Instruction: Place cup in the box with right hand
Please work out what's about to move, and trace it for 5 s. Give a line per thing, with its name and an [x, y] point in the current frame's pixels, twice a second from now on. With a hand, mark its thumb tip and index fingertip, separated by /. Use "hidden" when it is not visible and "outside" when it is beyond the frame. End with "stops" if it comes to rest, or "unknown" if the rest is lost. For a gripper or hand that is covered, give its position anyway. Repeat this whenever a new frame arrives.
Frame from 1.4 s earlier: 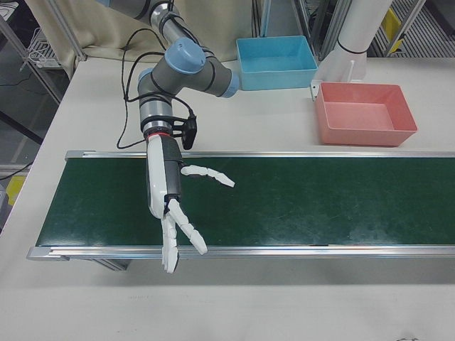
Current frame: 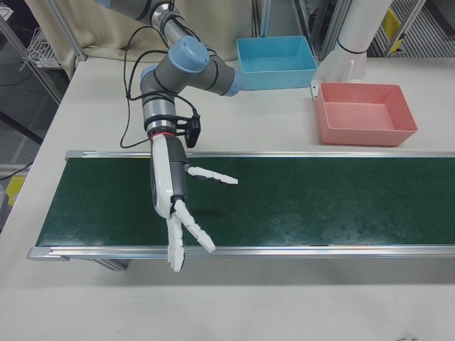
five-fingered robot hand: [237, 182]/[213, 251] [240, 177]/[213, 252] [242, 172]/[212, 252] [240, 169]/[211, 252] [239, 166]/[210, 252] [237, 164]/[209, 251] [236, 161]/[209, 251] [236, 159]/[209, 247] [236, 158]/[209, 242] [237, 156]/[209, 237] [238, 153]/[212, 233]

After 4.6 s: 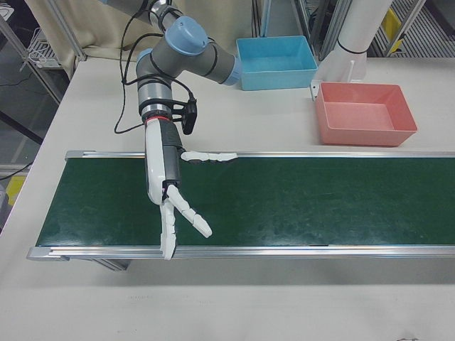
five-fingered robot hand: [237, 156]/[209, 236] [238, 152]/[212, 232] [240, 149]/[216, 229] [242, 146]/[220, 226] [248, 145]/[229, 223] [254, 144]/[237, 221] [257, 138]/[243, 217] [255, 136]/[241, 214] [251, 137]/[235, 213] [248, 139]/[231, 213] [253, 138]/[237, 214]

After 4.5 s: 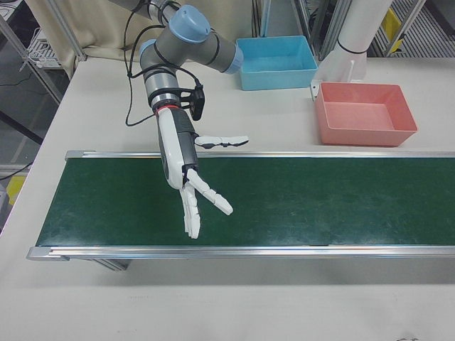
five-fingered robot hand: [247, 139]/[230, 213] [252, 138]/[236, 214] [256, 142]/[242, 215] [264, 148]/[252, 222] [274, 152]/[266, 232] [281, 152]/[276, 231] [288, 150]/[286, 227] [294, 146]/[294, 222] [298, 140]/[301, 216] [301, 139]/[304, 214] [301, 142]/[303, 215]

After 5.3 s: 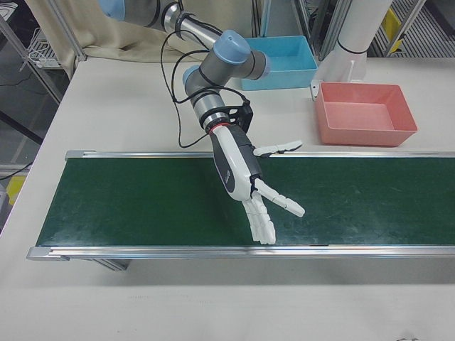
blue plastic cup: hidden hidden hidden [452, 192] [449, 189] [444, 188] [439, 186] [433, 185] [424, 185] [415, 185] [406, 185]

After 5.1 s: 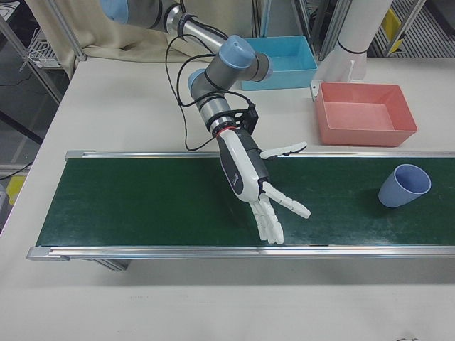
blue plastic cup: [405, 185] [395, 185] [386, 185] [377, 185] [368, 185] [359, 185] [349, 185] [340, 185] [331, 185] [322, 185] [314, 186]
five-fingered robot hand: [306, 145]/[309, 216] [303, 149]/[305, 219] [301, 152]/[302, 221] [306, 152]/[309, 223] [311, 152]/[315, 223] [316, 153]/[321, 222] [321, 152]/[327, 220] [325, 151]/[332, 218] [325, 149]/[332, 218] [324, 151]/[332, 217] [322, 164]/[328, 217]

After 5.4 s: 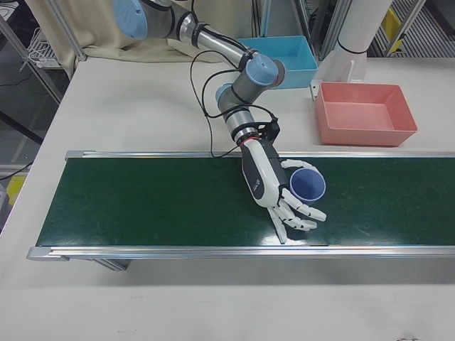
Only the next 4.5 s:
blue plastic cup: [307, 186] [328, 157] [348, 127] [366, 100] [372, 85] [364, 95] hidden hidden hidden [341, 102]
five-fingered robot hand: [320, 175]/[325, 217] [334, 145]/[351, 185] [347, 115]/[377, 152] [360, 88]/[399, 121] [368, 74]/[401, 97] [361, 84]/[390, 109] [360, 84]/[387, 115] [362, 81]/[388, 117] [379, 67]/[409, 99] [402, 48]/[438, 72]

